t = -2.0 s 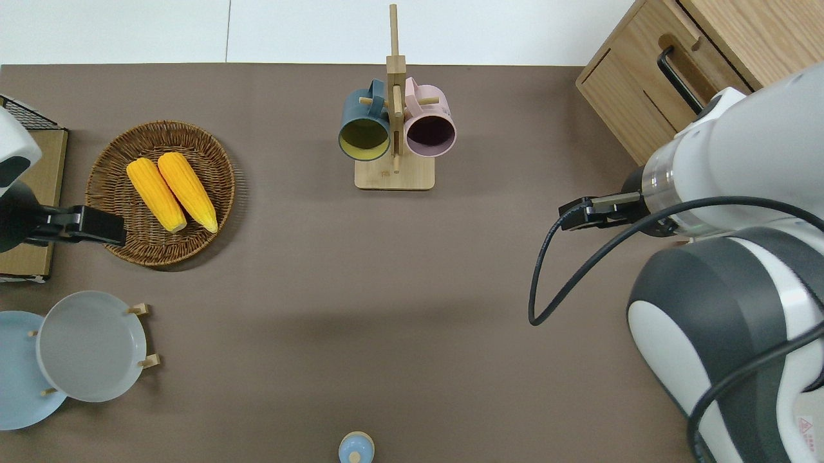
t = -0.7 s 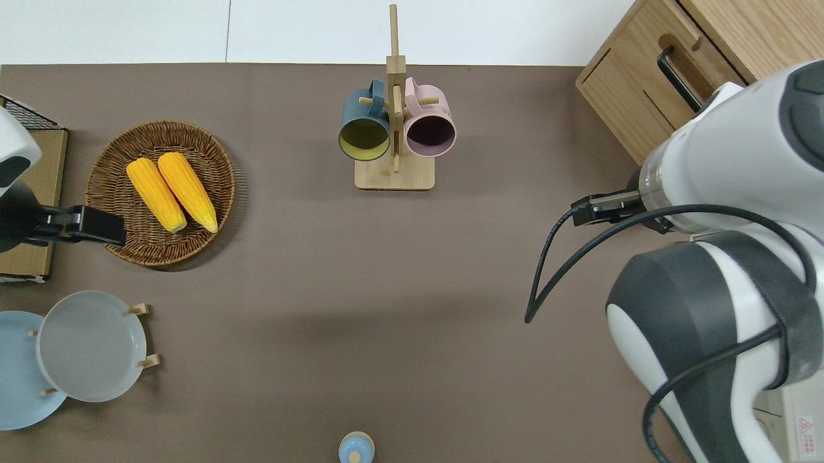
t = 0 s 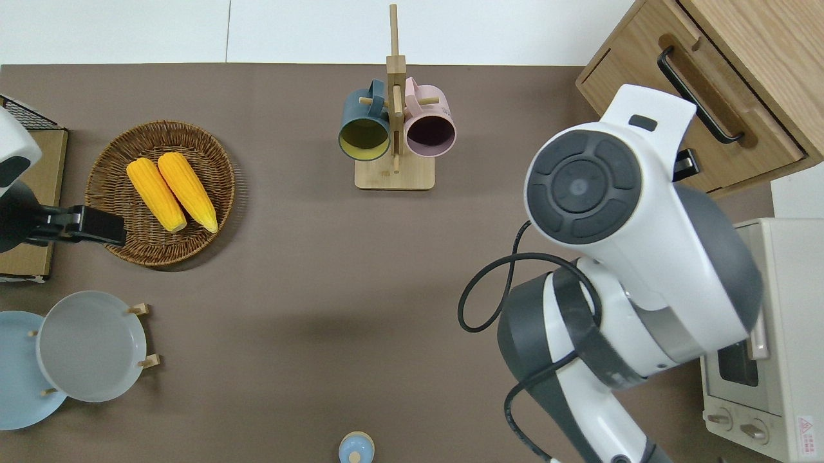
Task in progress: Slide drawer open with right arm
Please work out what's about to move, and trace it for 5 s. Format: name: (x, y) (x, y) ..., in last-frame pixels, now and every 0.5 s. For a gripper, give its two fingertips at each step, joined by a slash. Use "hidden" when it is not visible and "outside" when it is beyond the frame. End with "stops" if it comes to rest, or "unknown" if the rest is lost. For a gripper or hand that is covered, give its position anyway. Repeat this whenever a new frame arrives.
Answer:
wooden drawer with black handle: (776, 54) (776, 54) (776, 54) (776, 54) (776, 54) (776, 54) (776, 54) (776, 54) (776, 54) (758, 66) (737, 79)
robot's right gripper: (672, 172)/(602, 198) (684, 131)/(622, 166) (646, 108)/(602, 144) (662, 86)/(625, 120) (669, 76)/(637, 106) (688, 64)/(655, 95) (693, 61)/(661, 92) (702, 62)/(682, 81) (698, 65)/(691, 71) (695, 67)/(688, 73) (668, 87)/(662, 93)

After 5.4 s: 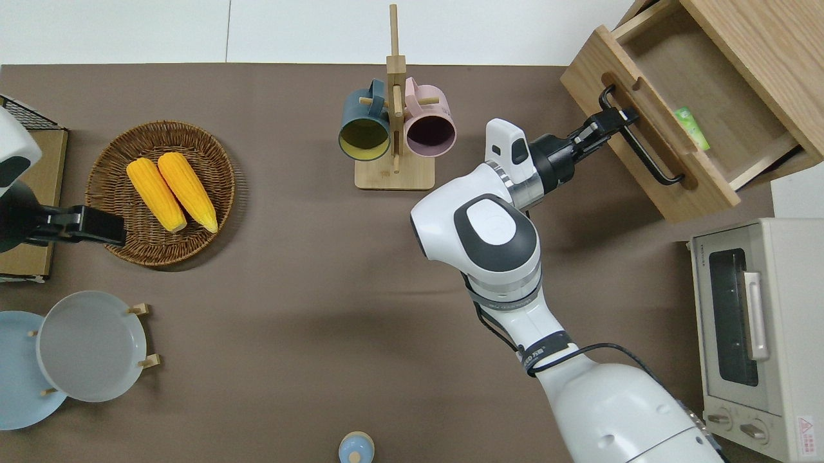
wooden drawer with black handle: (720, 90) (687, 112) (661, 130) (651, 136) stops
small green packet: (688, 131) (656, 152) (630, 171) (618, 179) stops
robot's right gripper: (638, 108)/(633, 113) (603, 133)/(598, 138) (572, 157)/(568, 161) (565, 163)/(561, 167) (566, 163)/(556, 173) (559, 162)/(539, 185) (539, 180)/(520, 201) (521, 202)/(499, 223) (508, 221)/(472, 241) (525, 227)/(469, 243) (554, 215)/(489, 229)

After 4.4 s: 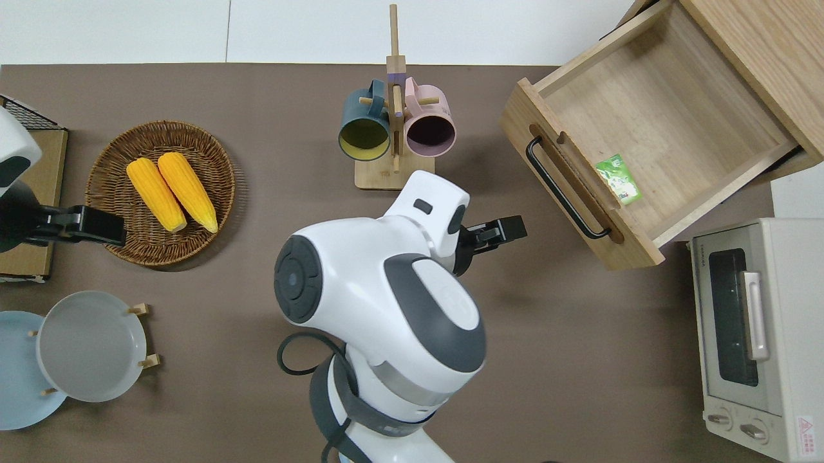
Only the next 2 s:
robot's right gripper: (519, 229)/(466, 247) (549, 217)/(485, 232) (598, 200)/(529, 210) (663, 183)/(596, 196) (729, 187)/(664, 199)

